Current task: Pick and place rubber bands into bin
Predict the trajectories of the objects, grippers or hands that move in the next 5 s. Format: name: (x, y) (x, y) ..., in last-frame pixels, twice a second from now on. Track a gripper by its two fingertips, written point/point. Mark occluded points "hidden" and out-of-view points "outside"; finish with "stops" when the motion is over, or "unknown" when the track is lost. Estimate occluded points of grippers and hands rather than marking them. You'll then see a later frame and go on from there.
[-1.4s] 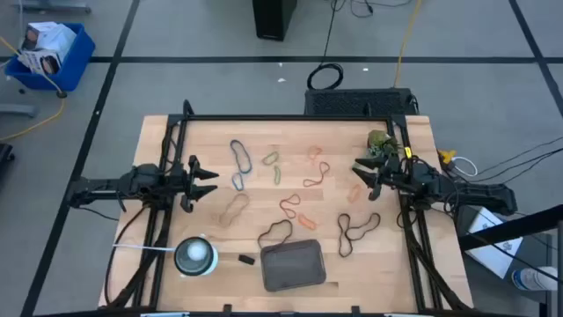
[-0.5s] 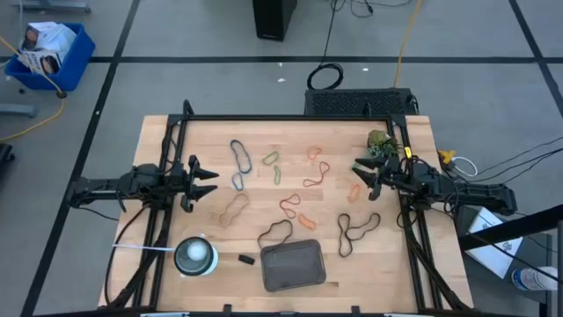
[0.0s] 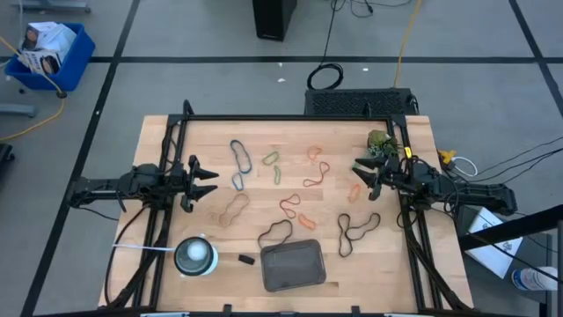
black rubber band: (345, 235) (345, 235) (345, 235) (345, 235) (345, 235) (345, 235) (345, 235) (341, 233) (323, 203) (306, 195) (299, 219)
robot's right gripper: (352, 169)/(355, 161) (353, 167)/(355, 160) (353, 167)/(355, 160) (350, 165)/(353, 157) (335, 188)/(335, 178) (344, 214)/(343, 205) (345, 218)/(345, 209) (341, 217)/(341, 216) (315, 188)/(315, 188) (304, 183)/(305, 183) (292, 238)/(292, 238)

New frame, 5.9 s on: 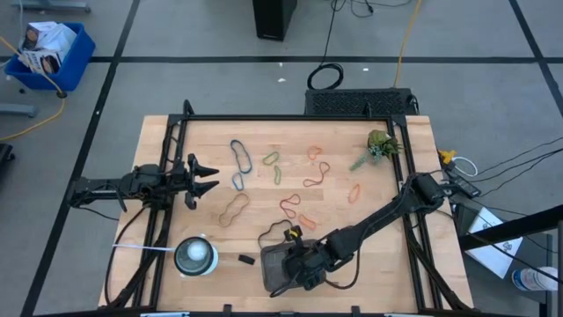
black rubber band: hidden hidden hidden hidden hidden hidden (330, 216) (321, 214) (295, 256) (289, 275) (289, 276)
robot's right gripper: (286, 259)/(286, 259) (288, 262)/(286, 256) (318, 252)/(316, 242) (355, 230)/(355, 221) (358, 228)/(358, 220) (355, 227)/(355, 225) (344, 218)/(344, 218) (317, 205)/(317, 205) (287, 245)/(287, 245) (285, 267)/(285, 267) (294, 262)/(294, 262)

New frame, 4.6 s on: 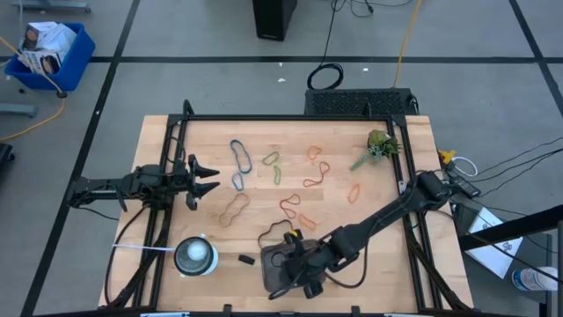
robot's left gripper: (220, 173)/(220, 184) (220, 174)/(220, 184) (220, 174)/(220, 184) (218, 173)/(216, 184) (222, 186)/(219, 195) (242, 221)/(239, 228) (247, 234)/(244, 241) (254, 240)/(252, 247) (253, 240)/(251, 255) (252, 246)/(249, 261) (249, 250)/(247, 265)
robot's right gripper: (286, 268)/(286, 268) (295, 262)/(295, 262) (299, 272)/(298, 269) (295, 266)/(293, 255) (311, 223)/(312, 211) (321, 224)/(322, 213) stops

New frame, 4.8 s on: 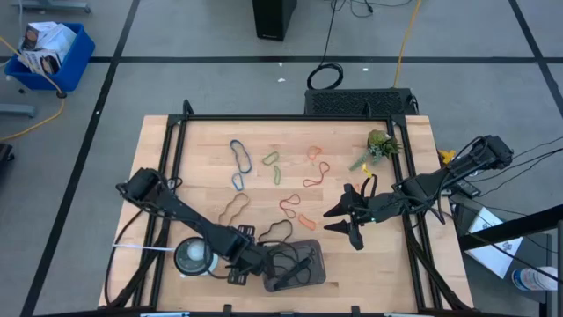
robot's left gripper: (250, 250)/(247, 266) (249, 254)/(247, 263) (246, 259)/(246, 259) (271, 244)/(271, 244) (287, 264)/(286, 264) (286, 266)/(286, 267) (286, 264)/(285, 271) (286, 252)/(283, 266) (268, 191)/(262, 208) (256, 174)/(252, 190) (257, 173)/(253, 189)
robot's right gripper: (324, 227)/(324, 217) (324, 227)/(324, 217) (324, 227)/(324, 217) (324, 227)/(323, 217) (324, 227)/(324, 217) (324, 227)/(324, 217) (324, 227)/(324, 217) (330, 218)/(331, 208) (349, 185)/(356, 180) (338, 204)/(343, 198) (348, 198)/(353, 193)

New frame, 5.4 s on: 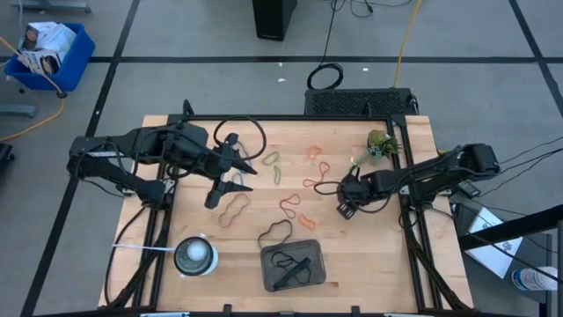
robot's left gripper: (256, 173)/(252, 189) (255, 174)/(251, 189) (236, 165)/(231, 181) (211, 162)/(207, 177) (216, 162)/(215, 175) (218, 163)/(216, 175) (218, 163)/(216, 176) (222, 178)/(219, 190) (228, 184)/(232, 195) (225, 194)/(232, 203) (224, 201)/(231, 209)
robot's right gripper: (348, 203)/(353, 198) (349, 202)/(350, 200) (330, 199)/(330, 198) (308, 218)/(308, 218) (310, 260)/(310, 260) (309, 260)/(309, 260) (305, 262)/(305, 255) (308, 232)/(309, 218) (312, 205)/(314, 194) stops

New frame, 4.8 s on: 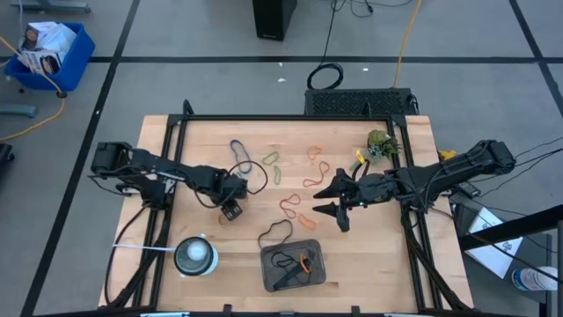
tan rubber band: (234, 210) (234, 210) (245, 220) (263, 238) (281, 256) (285, 260) (288, 264) stops
robot's left gripper: (225, 198)/(231, 207) (225, 204)/(228, 208) (234, 201)/(235, 201) (254, 205)/(254, 205) (281, 247)/(281, 247) (287, 259)/(287, 259) (288, 254)/(288, 258) (282, 241)/(282, 252) (254, 195)/(253, 208) (253, 185)/(256, 197) (268, 209)/(271, 219)
robot's right gripper: (313, 208)/(313, 197) (313, 208)/(313, 197) (313, 208)/(313, 198) (313, 208)/(313, 197) (313, 208)/(313, 198) (313, 209)/(314, 200) (313, 210)/(314, 200) (313, 209)/(314, 200) (312, 206)/(313, 196) (310, 192)/(312, 183) (310, 190)/(312, 181)

